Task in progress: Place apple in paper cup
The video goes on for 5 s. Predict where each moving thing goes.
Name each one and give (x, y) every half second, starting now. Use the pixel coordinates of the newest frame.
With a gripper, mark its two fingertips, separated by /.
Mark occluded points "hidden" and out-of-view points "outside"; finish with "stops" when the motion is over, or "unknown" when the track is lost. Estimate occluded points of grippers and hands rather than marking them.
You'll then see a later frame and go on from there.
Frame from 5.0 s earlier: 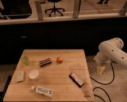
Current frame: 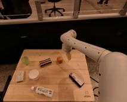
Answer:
robot's right gripper: (68, 59)/(62, 50) (67, 60)/(60, 51) (66, 60)/(59, 52) (66, 61)/(59, 52) (65, 61)/(59, 53) (65, 61)/(58, 53) (65, 62)/(58, 54) (65, 61)/(57, 54) (64, 61)/(57, 54) (64, 61)/(57, 55) (63, 60)/(57, 55)

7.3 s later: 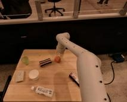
red apple: (58, 59) (56, 59) (55, 59) (54, 59) (57, 62) (59, 64) (58, 63) (58, 63) stops
robot's right gripper: (60, 58)/(55, 55) (59, 57)/(55, 54) (59, 57)/(53, 54) (57, 56)/(52, 53) (58, 57)/(50, 53) (59, 58)/(49, 53) (59, 58)/(50, 53) (59, 59)/(49, 55) (59, 60)/(49, 56) (58, 60)/(49, 57) (58, 60)/(49, 57)

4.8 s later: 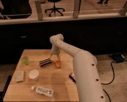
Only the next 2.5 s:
robot's right gripper: (58, 60)/(49, 57) (58, 61)/(49, 58) (58, 61)/(49, 59) (59, 61)/(49, 57) (61, 62)/(51, 58) (61, 64)/(51, 60)

